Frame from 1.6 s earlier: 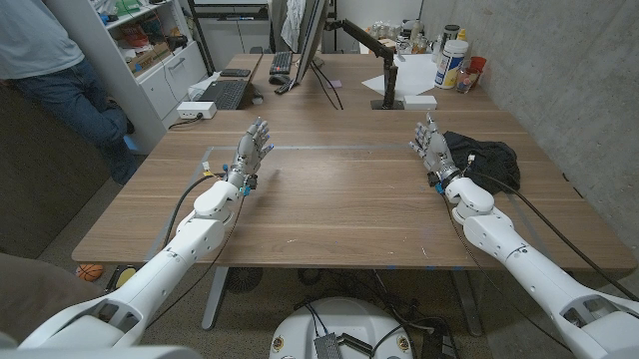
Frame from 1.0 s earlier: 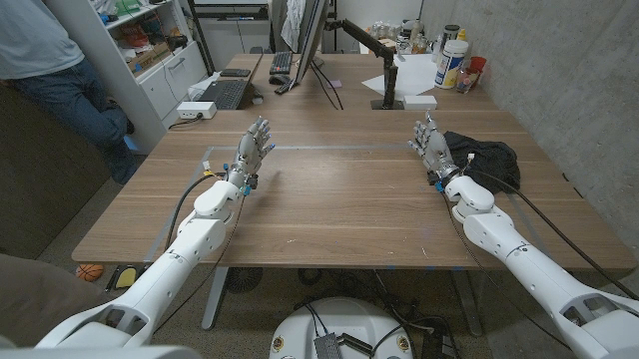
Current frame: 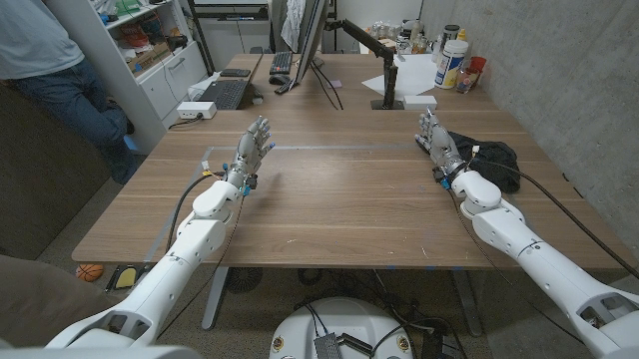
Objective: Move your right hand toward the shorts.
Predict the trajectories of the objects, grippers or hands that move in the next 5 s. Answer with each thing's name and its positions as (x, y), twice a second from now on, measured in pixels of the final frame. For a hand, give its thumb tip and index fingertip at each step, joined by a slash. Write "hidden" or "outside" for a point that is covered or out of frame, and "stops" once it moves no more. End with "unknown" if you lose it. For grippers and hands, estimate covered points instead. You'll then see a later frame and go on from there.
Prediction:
right robot hand: (415, 137)/(427, 109) (421, 131)/(426, 107) (427, 125)/(425, 106) (431, 120)/(425, 104) (428, 116)/(431, 103) (425, 111)/(436, 101) (424, 112)/(439, 101) (424, 115)/(441, 101) (424, 118)/(443, 102) (425, 122)/(444, 103) (429, 126)/(448, 106)

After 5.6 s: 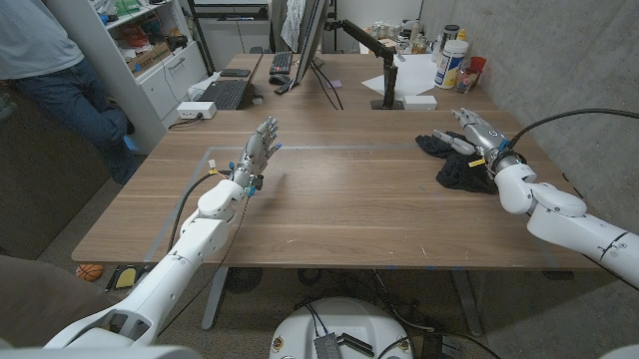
right robot hand: (433, 132)/(452, 111) (435, 136)/(454, 115) (438, 140)/(456, 119) (442, 141)/(460, 120) (447, 141)/(464, 120) (449, 144)/(466, 123) (450, 145)/(467, 125) (451, 147)/(468, 128) (452, 151)/(469, 131) stops
gloved human hand: (7, 95)/(17, 105) (15, 99)/(23, 109) (20, 98)/(27, 106) (25, 100)/(33, 107) (29, 102)/(37, 110) (34, 105)/(41, 113) (39, 108)/(45, 116) (43, 112)/(49, 120) (46, 113)/(52, 121) (48, 115)/(54, 123) (51, 117)/(57, 125)

